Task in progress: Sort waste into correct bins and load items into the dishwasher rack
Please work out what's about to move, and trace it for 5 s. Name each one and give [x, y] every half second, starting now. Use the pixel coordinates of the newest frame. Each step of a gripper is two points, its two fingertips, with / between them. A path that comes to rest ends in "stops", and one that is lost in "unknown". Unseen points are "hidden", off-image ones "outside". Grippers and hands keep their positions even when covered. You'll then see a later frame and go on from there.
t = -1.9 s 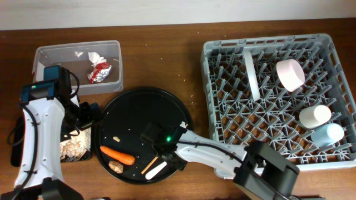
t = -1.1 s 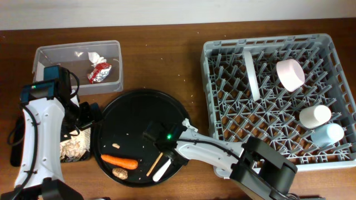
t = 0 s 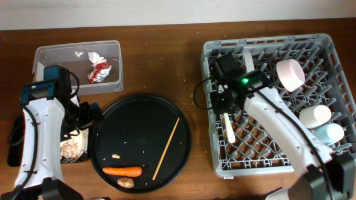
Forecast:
white plastic fork: [227, 121] [222, 130] [221, 132] stops
wooden chopstick: [166, 149] [166, 149] [166, 149] [166, 148] [169, 149] [173, 141] [209, 125] hidden hidden hidden hidden
orange carrot: [123, 171] [123, 171] [123, 171] [123, 172] [126, 176] [127, 180] [127, 181] [127, 181] [127, 181] [127, 181] [131, 178]
brown food lump: [126, 182] [126, 182] [126, 182] [127, 183] [131, 188] [133, 191] [133, 192] [133, 192] [133, 192] [133, 192] [139, 188]
small peanut shell: [116, 156] [116, 156] [116, 156] [116, 157] [116, 164] [117, 168] [117, 168] [117, 168] [117, 168] [117, 168] hidden
robot's left gripper: [72, 136]/[100, 122] [72, 136]/[100, 122] [72, 136]/[100, 122] [72, 136]/[100, 122] [72, 136]/[100, 122] [72, 136]/[100, 122] [72, 136]/[100, 122] [74, 136]/[102, 122] [79, 136]/[106, 121] [113, 167]/[136, 147] [125, 192]/[143, 169]
robot's right gripper: [220, 106]/[226, 104] [215, 113]/[236, 107] [163, 125]/[186, 125] [161, 143]/[177, 145] [172, 143]/[175, 143] [173, 142]/[174, 142] [223, 101]/[224, 101] [223, 116]/[224, 116] [216, 119]/[230, 118] [245, 111]/[272, 113] [245, 111]/[272, 113]

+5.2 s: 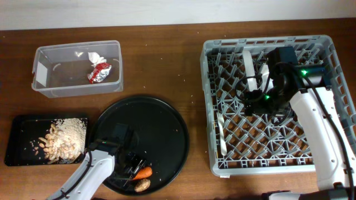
orange carrot: [134, 176] [136, 167] [91, 139] [50, 140] [50, 145] [50, 148] stops
brown food lump: [142, 185] [138, 178] [138, 172] [139, 170] [139, 170] [139, 170] [139, 170] [141, 169] hidden hidden [50, 131]
round black tray: [139, 145] [145, 132] stops
robot's left gripper: [130, 183]/[142, 166] [135, 169]/[139, 163] [116, 132]/[122, 128] [43, 149]/[45, 142] [47, 151]/[52, 137] [123, 148]/[142, 137] [134, 171]/[147, 158] [136, 165]/[139, 162] [47, 141]/[49, 137] [46, 142]/[53, 120] [114, 146]/[136, 132]

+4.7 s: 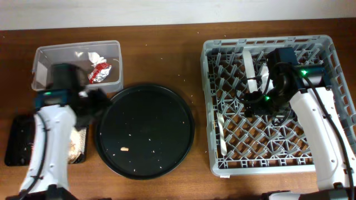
small peanut shell: [125, 149] [125, 149] hidden hidden hidden hidden hidden hidden [43, 139] stops
robot's left gripper: [83, 120]/[102, 102] [121, 154]/[135, 138] [122, 151]/[127, 144] [122, 151]/[122, 151] [70, 139]/[72, 135] [87, 95]/[107, 88] [72, 126]/[107, 122] [75, 145]/[109, 140] stops
robot's right gripper: [245, 113]/[272, 114] [245, 113]/[272, 115] [246, 114]/[272, 115] [245, 114]/[272, 115] [246, 114]/[272, 115] [229, 96]/[255, 96] [261, 106]/[294, 103] [265, 137]/[299, 135] [264, 134]/[298, 131] [248, 122]/[277, 119] [248, 122]/[277, 119]

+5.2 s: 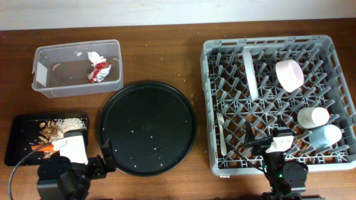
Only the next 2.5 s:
robot's left gripper: [75, 145]/[109, 140] [87, 127]/[118, 126] [90, 128]/[120, 127] stops

